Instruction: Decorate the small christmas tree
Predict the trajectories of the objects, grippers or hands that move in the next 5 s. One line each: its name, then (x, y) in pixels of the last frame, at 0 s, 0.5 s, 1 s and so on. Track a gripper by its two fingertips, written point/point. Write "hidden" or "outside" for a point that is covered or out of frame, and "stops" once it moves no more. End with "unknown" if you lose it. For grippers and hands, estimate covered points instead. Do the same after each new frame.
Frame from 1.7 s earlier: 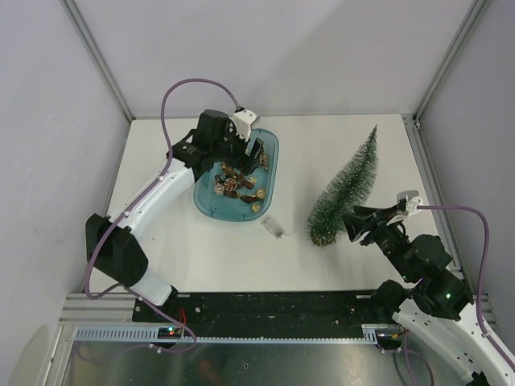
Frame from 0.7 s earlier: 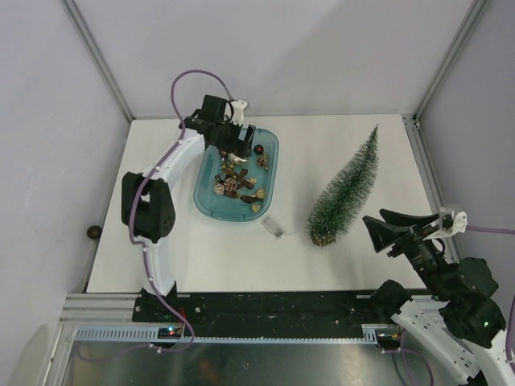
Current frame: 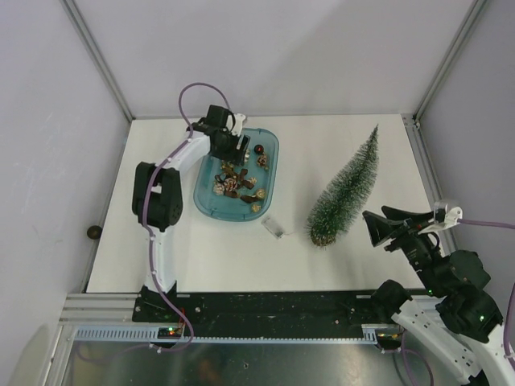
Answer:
robot's left gripper: (226, 159)/(243, 165) (221, 176)/(233, 182) (224, 177)/(232, 181) (224, 176)/(229, 180) (223, 175)/(226, 177) (218, 183)/(221, 186) (228, 164)/(228, 164) (228, 156)/(239, 168) (218, 171)/(228, 181) (218, 175)/(223, 180) (221, 176)/(221, 176)

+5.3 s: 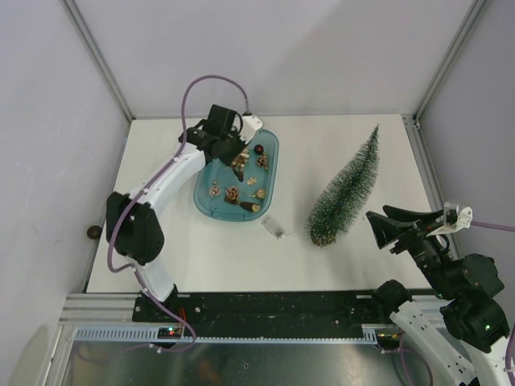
brown ribbon bow with gold berries: (238, 162) (291, 161) (304, 163) (305, 178) (305, 191) (308, 191) (317, 192) (321, 192) (333, 179) (355, 179) (351, 188)
robot's left gripper: (235, 157)/(235, 157) (291, 139)/(291, 139) (306, 137)/(306, 137) (315, 152)/(315, 152) (319, 157)/(319, 157) (320, 159)/(320, 159) (321, 162)/(321, 162) (326, 167)/(326, 167) (332, 178)/(332, 178) (321, 166)/(326, 207) (334, 179)/(337, 212)
robot's right gripper: (369, 211)/(384, 205) (368, 211)/(384, 205) (347, 193)/(367, 179) (338, 186)/(349, 163) (322, 201)/(329, 172) (321, 206)/(326, 175) (324, 217)/(327, 182) (323, 198)/(325, 187) (347, 184)/(348, 181) (368, 189)/(370, 187) (365, 191)/(367, 189)

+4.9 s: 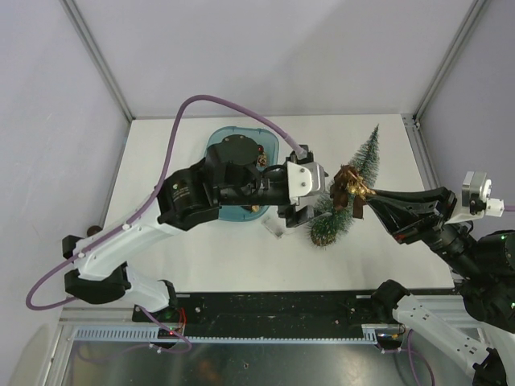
brown ribbon bow with gold berries: (349, 187) (362, 191) (372, 188) (381, 182) (377, 181) (370, 180) (367, 183) (359, 187) (352, 199) (349, 201) (347, 198)
robot's left gripper: (329, 177)/(332, 212) (353, 194)/(354, 207) (348, 179)/(348, 180) (341, 171)/(341, 171) (343, 177)/(343, 178) (339, 174)/(339, 174) (340, 172)/(340, 172) (335, 173)/(335, 173) (324, 185)/(324, 185) (326, 181)/(326, 182) (320, 172)/(320, 173)
robot's right gripper: (366, 191)/(367, 189) (372, 194)/(373, 192) (390, 199)/(392, 198) (404, 191)/(406, 190) (393, 188)/(396, 187) (381, 192)/(384, 191) (377, 197)/(383, 194) (363, 205)/(385, 198) (373, 204)/(399, 198) (372, 195)/(399, 192) (376, 183)/(392, 183)

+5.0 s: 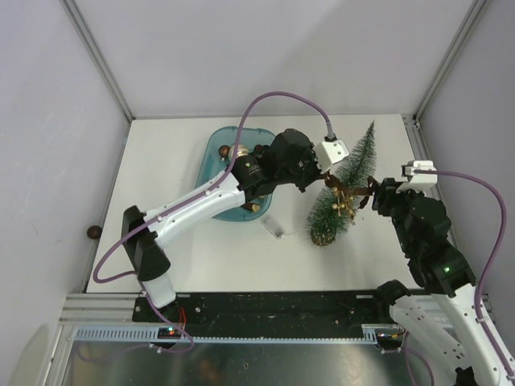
brown ribbon bow with gold berries: (347, 198) (345, 195) (344, 195) (344, 198) (344, 200) (343, 201) (343, 202) (342, 204) (341, 206) stops
robot's left gripper: (320, 172)/(320, 173) (319, 171)/(319, 171) (327, 176)/(329, 180) (334, 184)/(339, 198) (318, 173)/(326, 191) (305, 157)/(320, 186) (266, 140)/(287, 160) (257, 139)/(277, 156) (255, 139)/(275, 158) (253, 143)/(273, 162) (247, 143)/(267, 157)
robot's right gripper: (377, 183)/(392, 183) (378, 180)/(389, 181) (360, 180)/(372, 180) (353, 181)/(368, 181) (362, 187)/(382, 187) (363, 191)/(387, 192) (370, 190)/(401, 190) (364, 200)/(396, 199) (354, 206)/(384, 206) (365, 208)/(396, 217) (374, 188)/(404, 195)

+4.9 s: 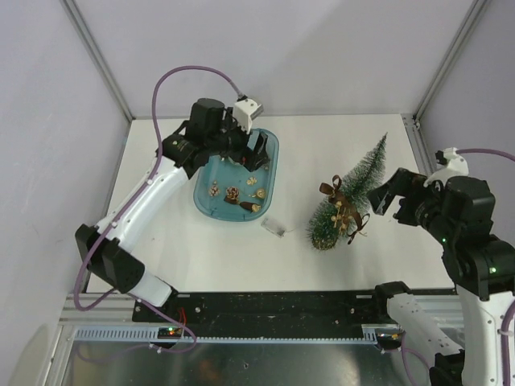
small brown pine cone: hidden hidden hidden hidden (262, 161) (263, 161) (256, 167) (235, 198) (212, 200) stops
robot's left gripper: (249, 142)/(269, 159) (250, 154)/(269, 165) (255, 159)/(270, 165) (254, 161)/(269, 165) (255, 162)/(264, 165) (260, 165)/(262, 166) (251, 170)/(255, 172) (256, 171)/(258, 181) (260, 173)/(265, 192) (228, 174)/(239, 187) (231, 182)/(241, 192)
robot's right gripper: (370, 192)/(400, 200) (395, 182)/(423, 190) (389, 181)/(415, 189) (386, 184)/(412, 191) (385, 185)/(409, 191) (381, 186)/(403, 191) (380, 186)/(401, 190) (383, 184)/(407, 189) (391, 186)/(416, 192) stops

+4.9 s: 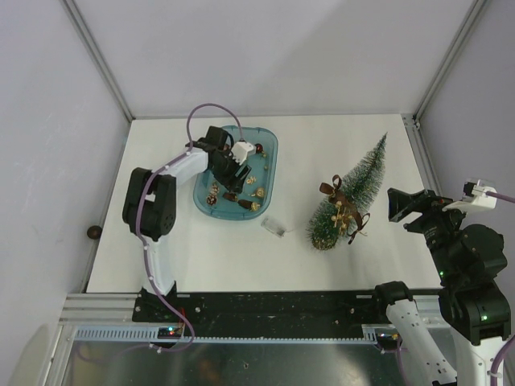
large frosted pine cone: (232, 189) (232, 185) (244, 145) (291, 174) (320, 152) (341, 138) (348, 144) (345, 158) (345, 160) (341, 166) (340, 166)
robot's left gripper: (230, 181)/(242, 192) (233, 181)/(238, 186) (246, 140)/(250, 151) (299, 176)/(295, 191) (335, 168)/(333, 183) (343, 128)/(348, 140) (348, 140)/(354, 148) (344, 157)/(350, 164) (345, 154)/(352, 161) (339, 167)/(346, 173) (339, 162)/(346, 169)
robot's right gripper: (392, 188)/(418, 193) (393, 188)/(420, 194) (397, 188)/(424, 195) (393, 194)/(419, 203) (394, 197)/(420, 209) (390, 189)/(416, 202) (387, 186)/(412, 198) (386, 188)/(411, 200) (380, 187)/(404, 199) stops

